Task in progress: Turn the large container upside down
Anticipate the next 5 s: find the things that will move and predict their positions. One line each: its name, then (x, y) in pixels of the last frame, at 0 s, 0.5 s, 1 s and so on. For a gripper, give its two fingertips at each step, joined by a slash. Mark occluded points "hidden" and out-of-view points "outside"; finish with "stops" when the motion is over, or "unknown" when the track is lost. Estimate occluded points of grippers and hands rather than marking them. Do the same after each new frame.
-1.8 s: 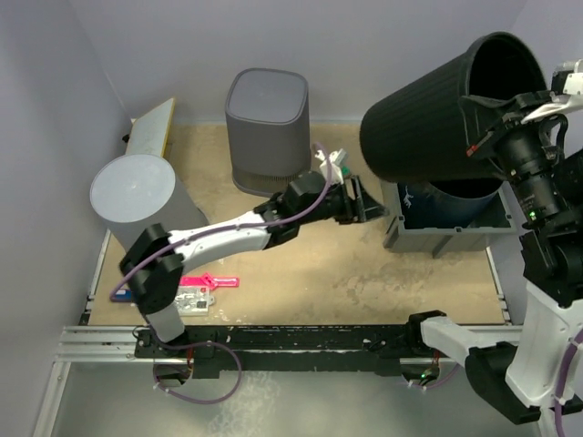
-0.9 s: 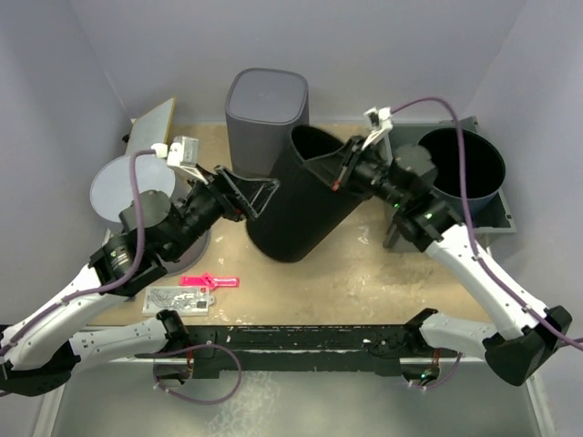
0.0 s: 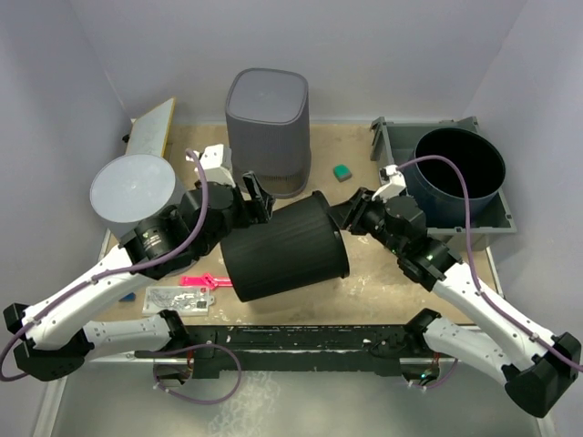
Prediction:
black ribbed bin: (285, 247) (292, 265) (301, 270) (303, 270) (305, 270) (310, 282) (314, 298) (314, 305) (312, 300) (297, 278) (294, 226)
robot's left gripper: (243, 199)/(272, 197) (223, 240)/(250, 233) (233, 263)/(259, 254) (213, 267)/(240, 254) (236, 280)/(259, 266) (243, 272)/(267, 259) (253, 264)/(275, 252) (256, 263)/(279, 252) (257, 264)/(281, 255) (244, 244)/(271, 234) (260, 160)/(286, 149)
robot's right gripper: (328, 208)/(337, 209) (330, 219)/(339, 217) (337, 220)/(341, 219) (334, 218)/(338, 218) (333, 218)/(338, 217) (341, 222)/(359, 218) (353, 250)/(375, 244) (358, 267)/(383, 261) (363, 282)/(371, 281) (347, 267)/(351, 267) (327, 245)/(330, 246)

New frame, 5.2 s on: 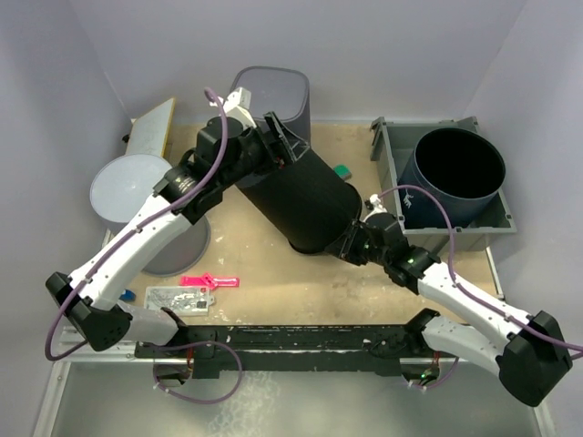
black ribbed bin: (299, 196) (325, 194) (326, 193) (329, 186) (329, 186) (324, 186) (281, 185) (268, 187) (268, 187) (256, 182) (235, 175)
gray square bin: (269, 130) (269, 130) (268, 130) (267, 127) (267, 127) (265, 126) (253, 114) stops
robot's left gripper: (286, 156)/(310, 147) (309, 173)/(330, 166) (275, 180)/(300, 178) (247, 191)/(274, 188) (237, 190)/(265, 186) (232, 192)/(260, 188) (227, 191)/(256, 187) (244, 186)/(274, 186) (305, 197)/(334, 207) (290, 194)/(318, 200) (253, 186)/(282, 186)
robot's right gripper: (326, 249)/(330, 250) (317, 246)/(322, 248) (326, 237)/(338, 240) (328, 217)/(345, 218) (347, 180)/(380, 182) (338, 171)/(367, 176) (276, 204)/(297, 200) (326, 189)/(357, 187) (382, 200)/(420, 203) (399, 164)/(440, 164) (405, 159)/(433, 161)

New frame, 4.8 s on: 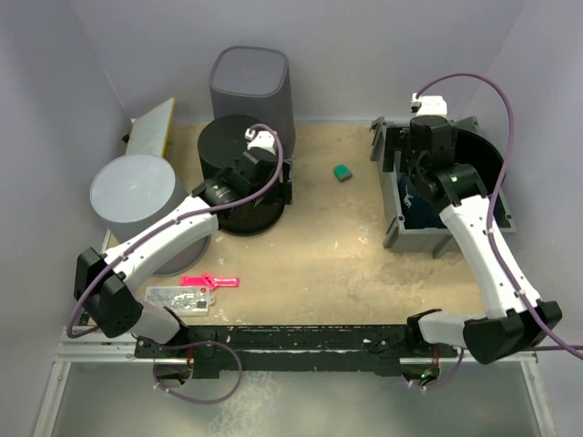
black ribbed bin: (240, 175) (229, 175) (229, 175) (229, 175) (229, 175) (229, 175) (229, 175) (229, 175) (227, 174) (221, 172) (210, 170)
navy bin with deer logo: (452, 181) (452, 181) (453, 184) (453, 185) (422, 176) (398, 170) (381, 167) (374, 165) (366, 167) (323, 186) (292, 211)
large gray crate: (441, 187) (441, 187) (436, 192) (429, 195) stops
light gray round bin: (149, 214) (143, 216) (143, 216) (143, 216) (143, 216) (143, 216) (143, 216) (143, 216) (143, 216) (140, 217) (129, 221)
robot's left gripper: (262, 189)/(290, 191) (245, 187)/(274, 186) (247, 169)/(276, 168) (252, 164)/(279, 163) (253, 165)/(280, 163) (274, 187)/(295, 184) (293, 200)/(306, 195) (305, 201)/(314, 198) (305, 198)/(306, 197) (270, 190)/(271, 190) (262, 191)/(263, 190)
robot's right gripper: (395, 156)/(433, 156) (405, 163)/(420, 164) (418, 161)/(418, 161) (457, 141)/(457, 141) (437, 136)/(437, 136) (416, 132)/(416, 132) (397, 123)/(397, 123) (394, 125)/(394, 125) (396, 121)/(396, 121) (375, 135)/(375, 135) (344, 193)/(344, 193)

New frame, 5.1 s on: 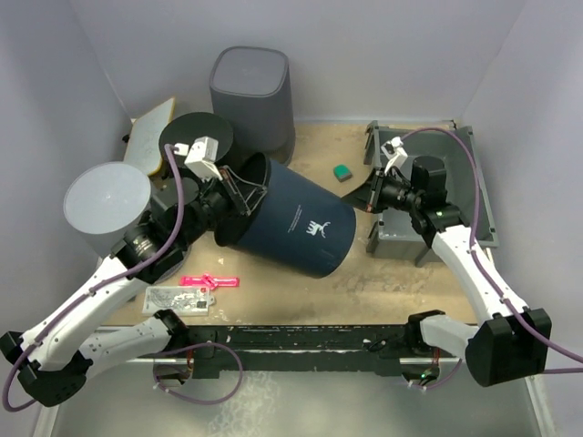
navy bin with deer logo: (286, 217) (290, 236) (305, 242) (276, 231) (259, 228) stops
large gray crate: (429, 195) (429, 195) (429, 195) (429, 195) (421, 192) (394, 187) (366, 177) (347, 166) (364, 162) (388, 160) (387, 164)
robot's left gripper: (264, 187)/(265, 187) (297, 196)/(298, 197) (333, 237)/(334, 239) (305, 243)/(306, 245) (271, 232)/(292, 250) (273, 214)/(296, 230) (269, 210)/(292, 225) (269, 211)/(292, 226) (273, 211)/(296, 227) (276, 212)/(299, 228) (285, 214)/(308, 230)
robot's right gripper: (343, 198)/(343, 198) (343, 214)/(350, 214) (373, 194)/(392, 197) (373, 193)/(391, 196) (381, 185)/(383, 186) (374, 171)/(376, 172) (359, 157)/(360, 159) (362, 147)/(362, 148) (391, 148)/(391, 150) (418, 149)/(417, 151) (416, 152)/(415, 154)

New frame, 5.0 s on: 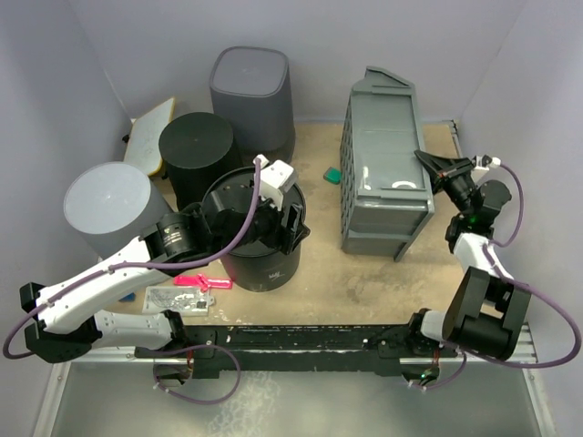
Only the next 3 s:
large gray crate: (386, 165) (390, 158) (386, 165) (387, 170) (398, 187) stops
robot's left gripper: (285, 214)/(308, 230) (289, 213)/(311, 229) (299, 215)/(321, 231) (296, 207)/(321, 225) (267, 186)/(300, 197) (222, 178)/(258, 173) (215, 183)/(251, 179)
robot's right gripper: (416, 152)/(414, 154) (436, 159)/(433, 161) (434, 175)/(425, 185) (434, 179)/(430, 206) (454, 197)/(460, 228) (396, 155)/(419, 166) (390, 155)/(415, 162)

